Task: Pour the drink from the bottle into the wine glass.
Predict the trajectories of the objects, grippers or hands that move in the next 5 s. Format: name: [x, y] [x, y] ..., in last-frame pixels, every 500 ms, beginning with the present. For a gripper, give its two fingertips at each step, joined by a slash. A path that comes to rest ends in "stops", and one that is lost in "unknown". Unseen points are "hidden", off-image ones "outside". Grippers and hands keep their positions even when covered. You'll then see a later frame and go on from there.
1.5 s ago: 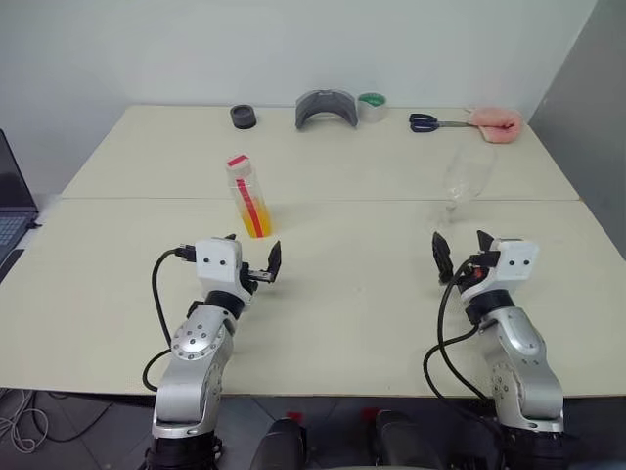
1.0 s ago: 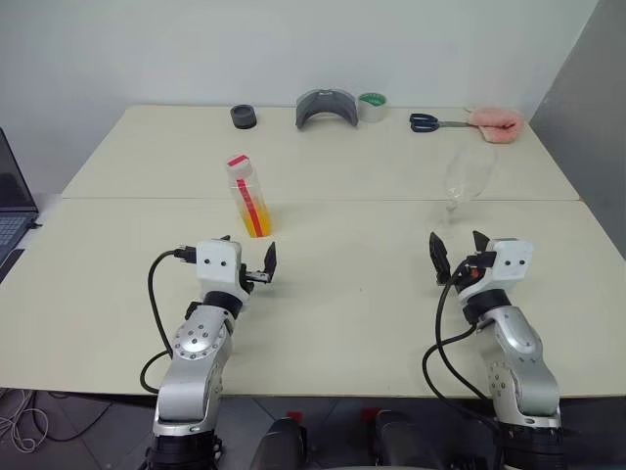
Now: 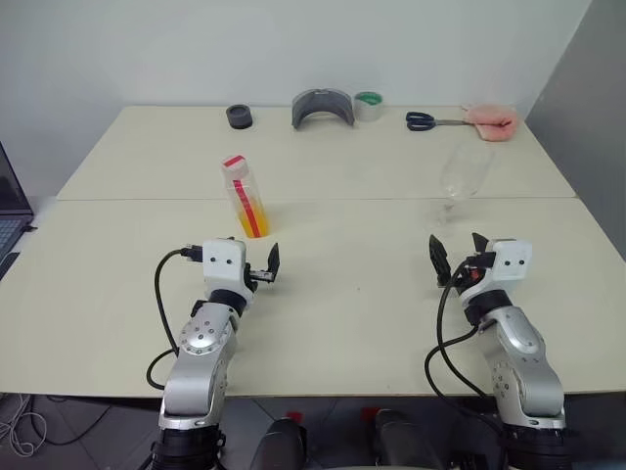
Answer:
clear bottle of orange drink: [249, 199] [249, 199] [249, 199] [249, 199] [249, 199] [249, 199] [249, 199] [249, 199] [249, 199] [253, 202] [300, 214]
bottle cap with red stripe: [239, 164] [239, 164] [239, 164] [239, 164] [239, 164] [239, 164] [239, 164] [239, 164] [238, 165] [244, 167] [292, 179]
left gripper: [232, 237]/[277, 243] [229, 224]/[277, 228] [226, 211]/[278, 213] [219, 199]/[272, 199] [222, 189]/[275, 188] [220, 182]/[274, 180] [219, 179]/[272, 176] [220, 179]/[270, 176] [223, 176]/[262, 174] [237, 178]/[262, 177] [290, 186]/[314, 193]
right gripper: [431, 234]/[472, 232] [410, 237]/[448, 226] [388, 241]/[424, 220] [374, 240]/[407, 211] [358, 245]/[389, 214] [354, 247]/[386, 216] [352, 248]/[384, 216] [352, 247]/[384, 215] [352, 247]/[385, 215] [355, 246]/[387, 215] [366, 239]/[401, 209]

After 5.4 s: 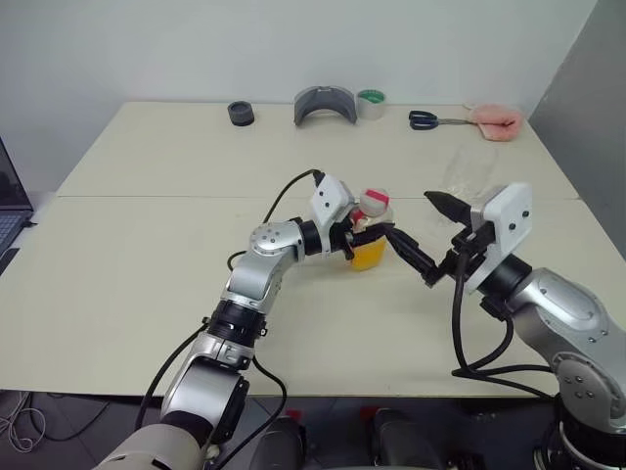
clear bottle of orange drink: [371, 233] [387, 258] [385, 259] [384, 259] [389, 264] [391, 260] [391, 258] stops
bottle cap with red stripe: [375, 201] [395, 227] [393, 229] [392, 229] [398, 235] [400, 232] stops
left gripper: [379, 208]/[394, 226] [407, 236]/[414, 258] [404, 238]/[410, 262] [404, 238]/[410, 262] [409, 243]/[415, 268] [411, 240]/[417, 264] [411, 239]/[418, 261] stops
right gripper: [382, 226]/[424, 193] [370, 238]/[409, 211] [363, 231]/[406, 204] [369, 226]/[396, 209] [378, 241]/[390, 218] [384, 246]/[414, 202] [373, 233]/[420, 212] [379, 222]/[429, 205] [370, 230]/[415, 209] [369, 229]/[414, 208] [373, 223]/[403, 210]

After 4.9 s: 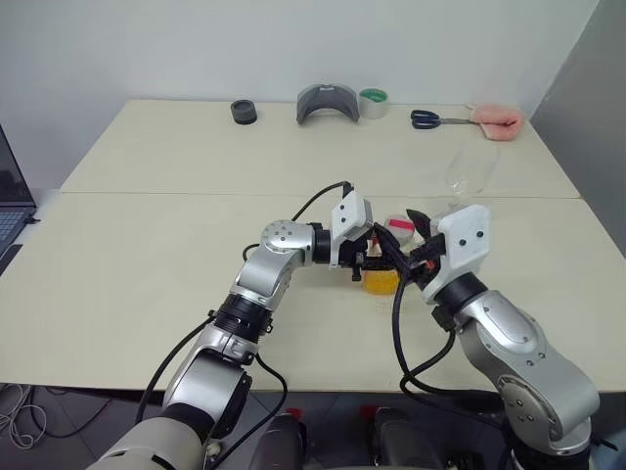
right gripper: [374, 222]/[406, 210] [370, 227]/[391, 210] [378, 228]/[409, 201] [374, 228]/[412, 201] [370, 225]/[402, 206] [365, 228]/[385, 207] [372, 244]/[385, 203] [374, 237]/[405, 189] [373, 235]/[410, 189] [374, 235]/[412, 192] [379, 232]/[419, 190]

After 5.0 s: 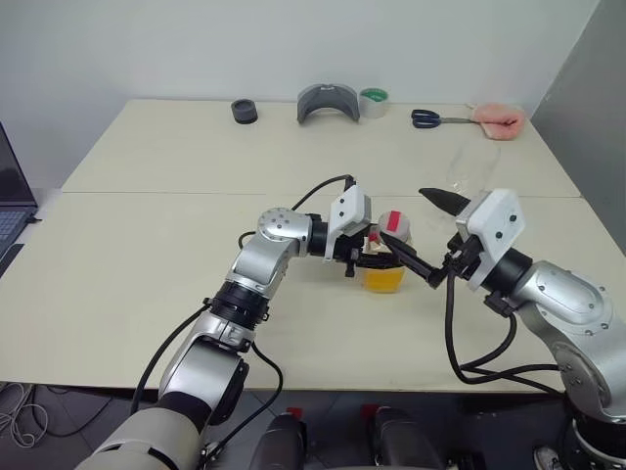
right gripper: [379, 232]/[419, 190] [392, 236]/[430, 195] [366, 242]/[400, 195] [372, 236]/[408, 191] [377, 234]/[414, 190] [380, 236]/[417, 193] [383, 236]/[419, 193] [384, 236]/[421, 193] [386, 235]/[424, 192] [386, 239]/[422, 193] [380, 244]/[413, 198]

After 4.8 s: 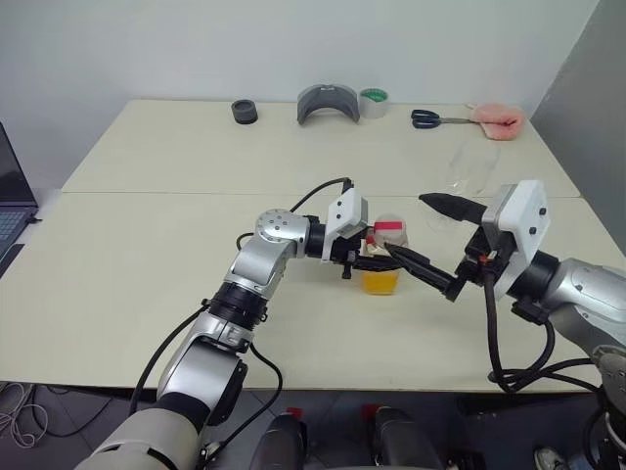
clear bottle of orange drink: [384, 257] [386, 257] [387, 258] [388, 258] [386, 258] [379, 257] [339, 236] [288, 209] [237, 183] [230, 184] [228, 184]
bottle cap with red stripe: [389, 228] [390, 229] [391, 229] [393, 229] [409, 236] [479, 279] [481, 301] [477, 311] [472, 321] [465, 317] [465, 317]
left gripper: [402, 238]/[407, 263] [403, 238]/[409, 264] [404, 239]/[410, 264] [405, 239]/[412, 265] [404, 240]/[409, 266] [398, 238]/[403, 262] [348, 216]/[359, 235] [286, 189]/[305, 200] [224, 162]/[250, 165] [215, 163]/[246, 168] [205, 173]/[253, 185]
right gripper: [383, 244]/[418, 197] [374, 245]/[406, 200] [367, 243]/[395, 203] [373, 232]/[389, 210] [390, 238]/[406, 218] [461, 276]/[481, 264] [421, 275]/[443, 256] [364, 257]/[387, 226] [307, 239]/[332, 196] [296, 230]/[323, 189] [301, 234]/[327, 194]

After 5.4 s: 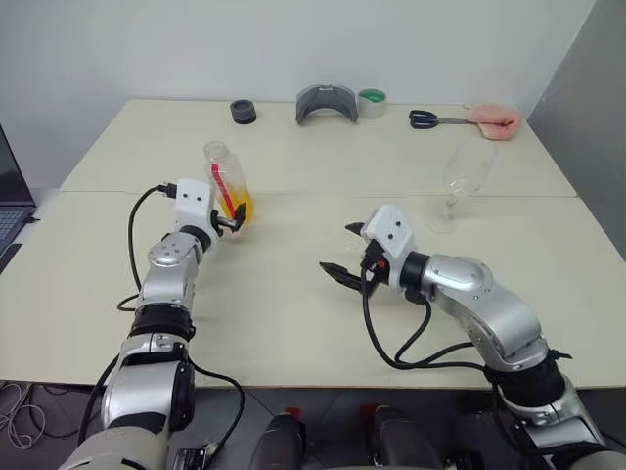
clear bottle of orange drink: [229, 184] [231, 184] [224, 186] [221, 186] [219, 186] [209, 188] stops
clear wine glass: [463, 184] [463, 184] [456, 182] [454, 180] [454, 177] [393, 173] [332, 189] [315, 202] stops
left gripper: [199, 192]/[246, 203] [200, 234]/[245, 244] [283, 220]/[306, 255] [312, 231]/[324, 275] [319, 248]/[326, 294] [283, 236]/[297, 276] [255, 231]/[274, 270] [253, 216]/[275, 256] [258, 210]/[280, 249] [260, 204]/[284, 242] [244, 194]/[274, 226]
right gripper: [319, 263]/[344, 227] [363, 277]/[394, 251] [425, 244]/[467, 238] [434, 219]/[468, 217] [433, 196]/[451, 193] [373, 195]/[386, 191] [317, 211]/[328, 207] [307, 223]/[320, 217] [302, 230]/[324, 216] [302, 235]/[330, 213] [338, 241]/[366, 218]

